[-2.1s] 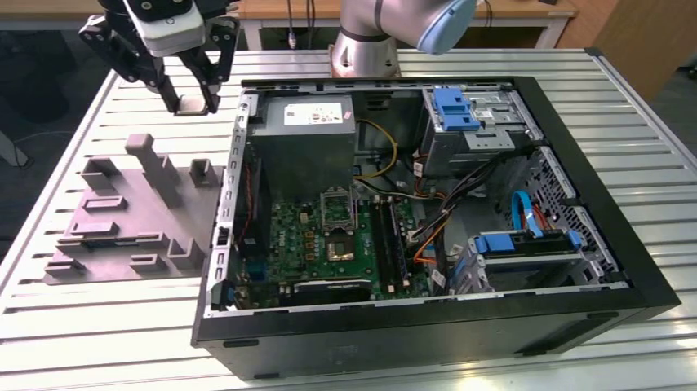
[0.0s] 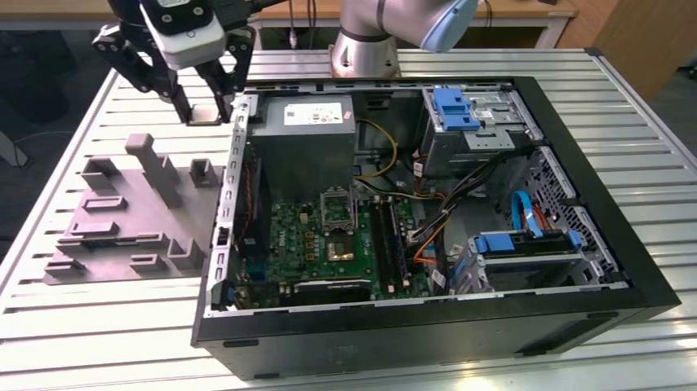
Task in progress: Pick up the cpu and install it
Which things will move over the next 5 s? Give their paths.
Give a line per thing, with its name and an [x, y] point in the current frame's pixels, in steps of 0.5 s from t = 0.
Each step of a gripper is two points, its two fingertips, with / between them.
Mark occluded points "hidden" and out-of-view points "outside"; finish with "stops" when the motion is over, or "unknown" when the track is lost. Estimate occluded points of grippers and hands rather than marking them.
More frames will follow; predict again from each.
square silver CPU chip: [205, 115] [206, 115] [208, 115] [210, 115] [212, 115] [214, 115] [217, 114] [221, 114] [224, 114] [231, 114] [237, 113]
gripper: [227, 121]/[192, 122] [230, 121]/[196, 122] [231, 121]/[196, 122] [232, 121]/[197, 122] [233, 121]/[199, 122] [236, 121]/[202, 122] [239, 121]/[205, 121] [242, 121]/[208, 121] [247, 120]/[213, 121] [253, 120]/[219, 121] [259, 120]/[224, 121]

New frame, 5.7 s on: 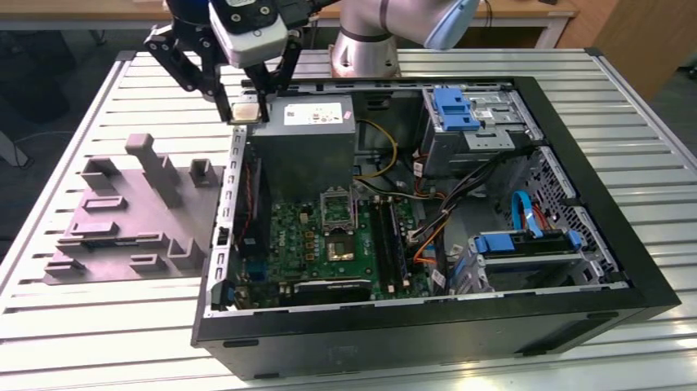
square silver CPU chip: [245, 113] [251, 112] [255, 112] [257, 112] [259, 112] [262, 112] [268, 112] [272, 112] [278, 112] [286, 112] [295, 112]
gripper: [266, 120]/[232, 120] [271, 119]/[236, 120] [276, 119]/[242, 120] [277, 119]/[243, 120] [277, 119]/[243, 120] [281, 119]/[247, 120] [287, 119]/[253, 119] [292, 119]/[258, 119] [297, 118]/[263, 119] [303, 118]/[269, 119] [313, 118]/[280, 118]

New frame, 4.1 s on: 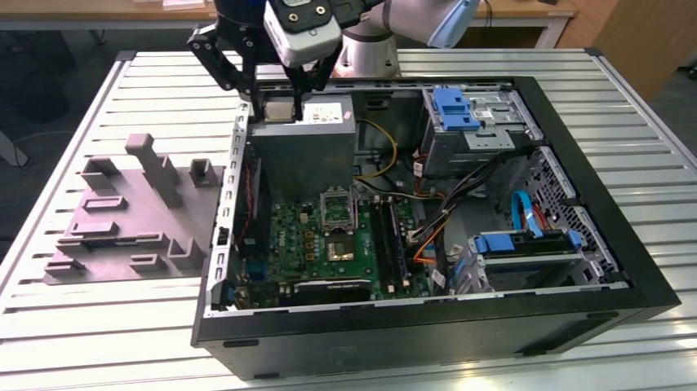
square silver CPU chip: [279, 112] [288, 112] [297, 112] [306, 111] [316, 111] [333, 110] [349, 110] [365, 110] stops
gripper: [298, 118]/[264, 119] [304, 118]/[271, 119] [315, 118]/[282, 118] [323, 117]/[290, 118] [333, 117]/[299, 117] [352, 116]/[319, 117] [372, 115]/[339, 116] [382, 115]/[350, 115] stops

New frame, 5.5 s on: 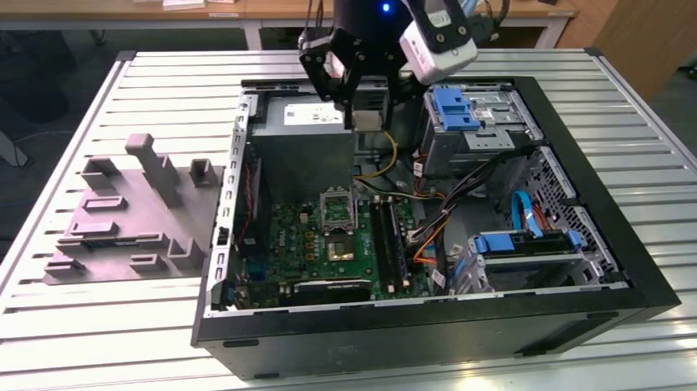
square silver CPU chip: [367, 121] [369, 141] [364, 154] [356, 161] [352, 166] [353, 171] [354, 176] [354, 180] [353, 182] [353, 185] [353, 189]
gripper: [385, 128]/[352, 128] [387, 146]/[353, 147] [387, 160]/[353, 161] [375, 166]/[343, 167] [369, 171]/[337, 173] [371, 176]/[340, 178] [372, 181]/[341, 183] [371, 188]/[341, 189] [371, 188]/[340, 190] [371, 189]/[340, 191] [370, 195]/[340, 196]

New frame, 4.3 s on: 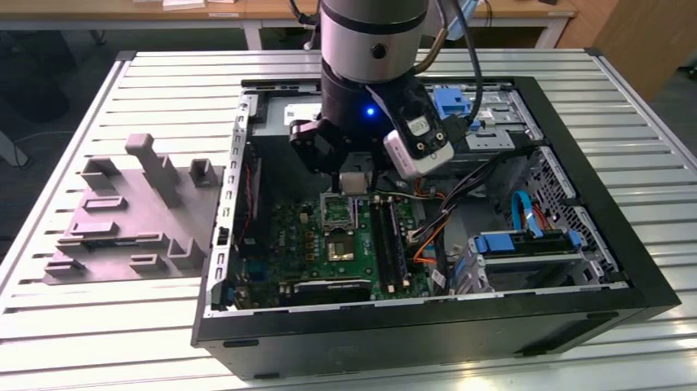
square silver CPU chip: [353, 184] [353, 187] [353, 195] [353, 203] [353, 210] [352, 216] [352, 221] [351, 224] [350, 228] [350, 231] [347, 235]
gripper: [371, 188]/[340, 190] [370, 192]/[340, 194] [370, 202]/[340, 203] [370, 209]/[340, 211] [370, 217]/[341, 218] [370, 222]/[341, 224] [370, 226]/[341, 228] [368, 230]/[340, 231] [367, 233]/[339, 235] [367, 236]/[339, 238] [364, 239]/[337, 241]

